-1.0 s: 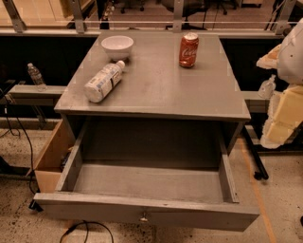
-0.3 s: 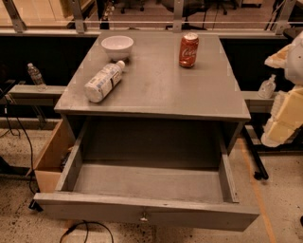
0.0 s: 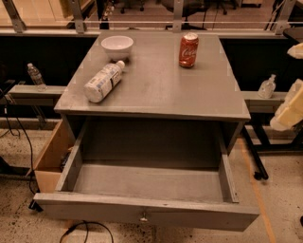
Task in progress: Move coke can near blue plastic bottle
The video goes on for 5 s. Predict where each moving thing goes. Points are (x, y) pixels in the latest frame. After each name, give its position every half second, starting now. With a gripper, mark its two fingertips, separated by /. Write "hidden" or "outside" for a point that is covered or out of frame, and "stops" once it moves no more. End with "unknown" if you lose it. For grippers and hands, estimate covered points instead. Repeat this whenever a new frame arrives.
robot gripper: (274, 125)/(288, 52) (266, 99)/(284, 41) (261, 88)/(279, 38) (253, 83)/(271, 38) (236, 74)/(256, 33) (208, 58)/(233, 24) (188, 49)/(218, 20) (175, 45)/(207, 20) (168, 42)/(199, 20) (164, 43)/(194, 22) (163, 44)/(192, 24)

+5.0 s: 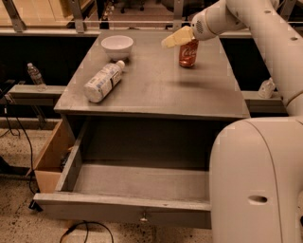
red coke can: (188, 50) (187, 51) (182, 52) (182, 48) (182, 38) (171, 39) (168, 41) (144, 53) (125, 63) (119, 70) (118, 75)
robot gripper: (163, 44)/(192, 24) (166, 45)/(189, 29) (174, 47)/(181, 37) (174, 44)/(181, 34) (174, 36)/(181, 24) (163, 37)/(171, 24) (161, 39)/(169, 27) (138, 52)/(144, 39) (118, 62)/(125, 48) (113, 69)/(120, 56) (112, 73)/(118, 60)

